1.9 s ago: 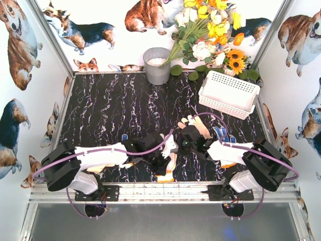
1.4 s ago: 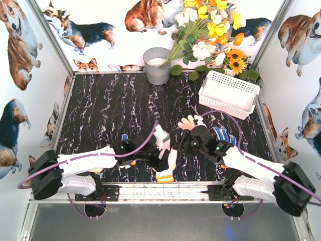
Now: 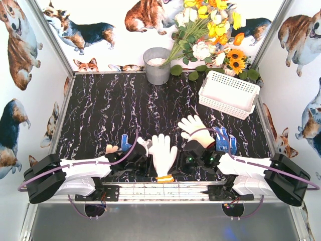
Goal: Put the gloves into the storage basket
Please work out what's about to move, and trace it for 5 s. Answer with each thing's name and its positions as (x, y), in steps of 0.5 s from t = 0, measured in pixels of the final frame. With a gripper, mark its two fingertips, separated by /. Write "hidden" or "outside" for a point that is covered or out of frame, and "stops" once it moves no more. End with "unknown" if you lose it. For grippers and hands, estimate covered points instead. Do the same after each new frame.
white glove with orange cuff: (164, 157) (164, 157) (164, 157) (165, 158) (166, 161) (167, 163) stops
robot's left gripper: (155, 175)/(158, 175) (158, 175)/(158, 175) (159, 173)/(159, 173) (161, 172)/(161, 172) (162, 177)/(162, 177) (156, 177)/(159, 178) (156, 174)/(158, 174) (158, 173)/(159, 173) stops
robot's right gripper: (168, 173)/(171, 174) (169, 176)/(170, 176) (170, 176)/(170, 176) (172, 175)/(173, 175) (175, 179)/(176, 179) (176, 181)/(176, 181) (176, 181)/(176, 181) (176, 181)/(176, 181) (176, 181)/(176, 181) (176, 181)/(177, 181) (176, 184)/(177, 184)

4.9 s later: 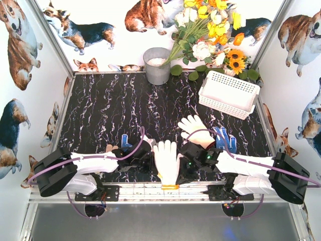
robot's right gripper: (177, 184)/(177, 184) (174, 186)/(175, 186) (172, 188)/(174, 188) (171, 177)/(177, 178) (174, 176)/(179, 177) (174, 175)/(178, 176) (177, 177)/(181, 178) (177, 176)/(181, 177) (178, 175)/(179, 175) stops

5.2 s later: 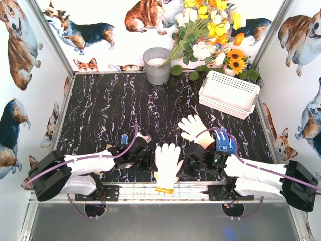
white glove with orange cuff: (168, 167) (168, 167) (168, 167) (168, 167) (168, 168) (168, 169) (167, 170) (166, 170) (166, 160) stops
white glove with orange cuff: (167, 169) (167, 169) (167, 169) (167, 169) (167, 169) (167, 170) (166, 171) (165, 171) (165, 161) stops
robot's left gripper: (156, 170)/(158, 169) (157, 169)/(158, 169) (159, 169)/(160, 169) (160, 168)/(160, 168) (159, 167)/(159, 167) (158, 168)/(158, 168) (157, 171)/(157, 171) (155, 173)/(155, 173) (156, 166)/(156, 166) (150, 157)/(156, 157) (162, 157)/(165, 157)
robot's right gripper: (176, 176)/(176, 176) (176, 175)/(176, 175) (176, 176)/(176, 176) (176, 176)/(176, 176) (177, 177)/(177, 177) (177, 178)/(177, 178) (177, 181)/(177, 181) (177, 181)/(177, 181) (178, 169)/(178, 169) (176, 157)/(183, 158) (177, 169)/(184, 171)

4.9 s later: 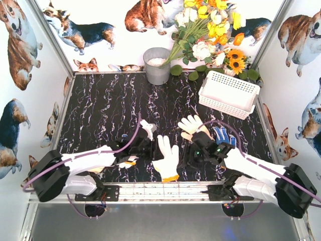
white glove with orange cuff: (166, 158) (166, 158) (166, 158) (165, 155) (164, 152) (163, 152) stops
white glove with orange cuff: (166, 159) (166, 159) (166, 159) (165, 156) (164, 154) (163, 153) stops
robot's left gripper: (161, 156)/(164, 156) (162, 160)/(164, 161) (160, 161)/(162, 161) (156, 157)/(160, 158) (158, 155)/(166, 164) (163, 155)/(172, 170) (168, 160)/(174, 172) (169, 164)/(169, 164) (166, 161)/(166, 161) (165, 159)/(165, 159) (164, 158)/(165, 158)
robot's right gripper: (178, 166)/(185, 168) (173, 176)/(180, 179) (172, 178)/(176, 179) (173, 177)/(174, 177) (173, 166)/(173, 166) (173, 165)/(173, 165) (172, 164)/(172, 164) (172, 162)/(172, 162) (180, 145)/(187, 149) (204, 114)/(215, 119) (220, 103)/(231, 108)

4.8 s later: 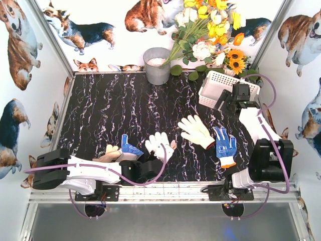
white perforated storage basket: (229, 94) (229, 94) (229, 94) (228, 98) (226, 102) stops
robot's right gripper: (215, 108)/(226, 114) (227, 98)/(238, 103) (234, 102)/(243, 107) (222, 114)/(229, 120) (219, 108)/(227, 115) (202, 120)/(210, 127) (174, 144)/(184, 153) (169, 141)/(178, 153) (164, 148)/(173, 159) (163, 154)/(170, 161) (163, 155)/(163, 155)

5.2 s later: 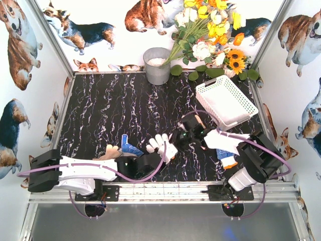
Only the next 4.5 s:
white glove with orange cuff: (162, 149) (179, 130) (192, 116) (202, 110) (207, 108) (204, 108) (210, 103) (211, 102) (213, 101) (214, 101)
white glove with orange cuff: (164, 149) (180, 130) (194, 115) (205, 109) (209, 107) (207, 107) (213, 102) (215, 101) (217, 100) (218, 100)
robot's left gripper: (170, 160)/(170, 160) (188, 140)/(188, 140) (192, 127)/(205, 140) (158, 118)/(174, 128) (127, 114)/(144, 119) (123, 114)/(140, 119) (121, 117)/(138, 122) stops
robot's right gripper: (163, 151)/(163, 151) (178, 130)/(179, 130) (185, 114)/(186, 114) (199, 112)/(200, 112) (209, 109)/(210, 109) (204, 110)/(205, 109) (213, 104)/(213, 104) (216, 103)/(216, 102) (218, 103)/(219, 102) (219, 102)/(220, 102)

